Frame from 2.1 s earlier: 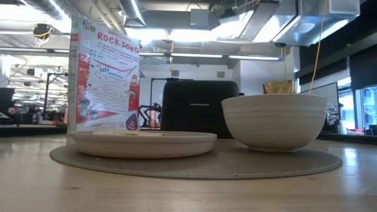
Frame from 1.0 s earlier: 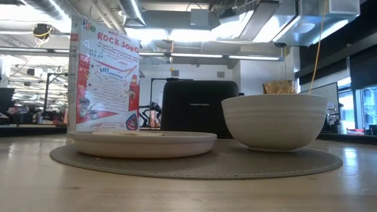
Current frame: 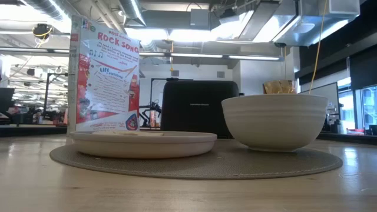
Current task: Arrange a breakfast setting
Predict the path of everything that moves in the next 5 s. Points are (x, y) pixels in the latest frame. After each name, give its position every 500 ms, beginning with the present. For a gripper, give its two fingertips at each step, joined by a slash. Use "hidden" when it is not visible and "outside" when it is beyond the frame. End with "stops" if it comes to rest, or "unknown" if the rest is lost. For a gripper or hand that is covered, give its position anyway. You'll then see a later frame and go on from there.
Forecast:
red apple: hidden hidden hidden hidden hidden hidden hidden hidden hidden (171, 49) (187, 87)
robot's left gripper: outside outside outside outside outside outside outside outside outside (190, 43)/(193, 23) (212, 85)/(213, 67)

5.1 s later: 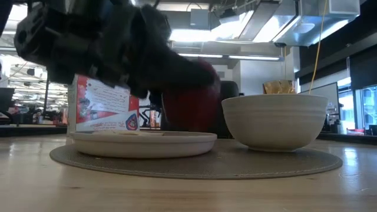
red apple: (191, 96) (193, 112) stops
robot's left gripper: (215, 97)/(217, 81) (212, 118)/(219, 107) (213, 81)/(221, 53) (198, 2)/outside (199, 7)/outside (199, 8)/outside (198, 12)/outside (196, 14)/outside (195, 17)/outside (194, 20)/outside (194, 20)/outside
robot's right gripper: outside outside outside/(254, 2) (365, 16)/(359, 35) outside outside outside outside outside outside outside

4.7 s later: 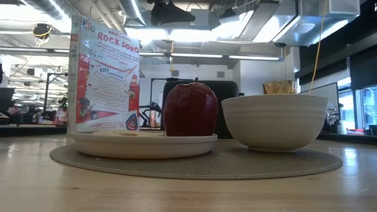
spoon with wooden handle: hidden hidden hidden hidden hidden hidden (224, 8) (212, 8) (199, 5) (193, 6) (186, 41)
robot's left gripper: (194, 20)/outside (194, 20)/outside (194, 20)/outside (193, 21)/outside (195, 19)/outside (200, 10)/outside outside (203, 4)/outside (205, 10)/outside (209, 15)/outside (203, 29)/(203, 26)
robot's right gripper: outside outside outside outside outside outside outside (251, 3)/(251, 3) (248, 3)/(248, 3) (236, 8)/(236, 8) (236, 15)/(237, 16)

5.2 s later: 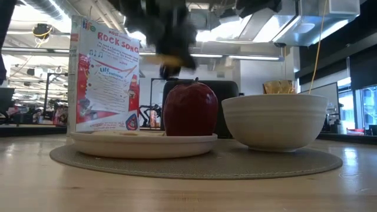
spoon with wooden handle: (183, 62) (178, 130) hidden hidden hidden hidden hidden hidden hidden hidden hidden
robot's left gripper: (195, 68)/(195, 66) (181, 140)/(182, 138) (183, 118)/(187, 112) outside outside (107, 21)/(107, 21) (96, 26)/(96, 26) (94, 40)/(94, 40) (90, 39)/(90, 39) (83, 42)/(83, 42) (85, 45)/(85, 45)
robot's right gripper: (237, 12)/(241, 18) (241, 7)/(246, 18) (244, 3)/(251, 15) outside (275, 4)/(275, 4) outside (303, 26)/(303, 26) (296, 50)/(296, 50) (299, 55)/(299, 55) (297, 48)/(297, 48) (297, 57)/(297, 57)

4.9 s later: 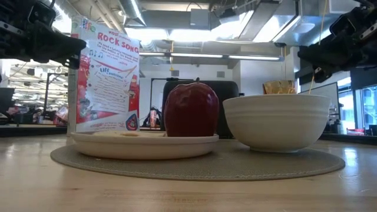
robot's right gripper: (297, 56)/(297, 56) (298, 63)/(298, 63) stops

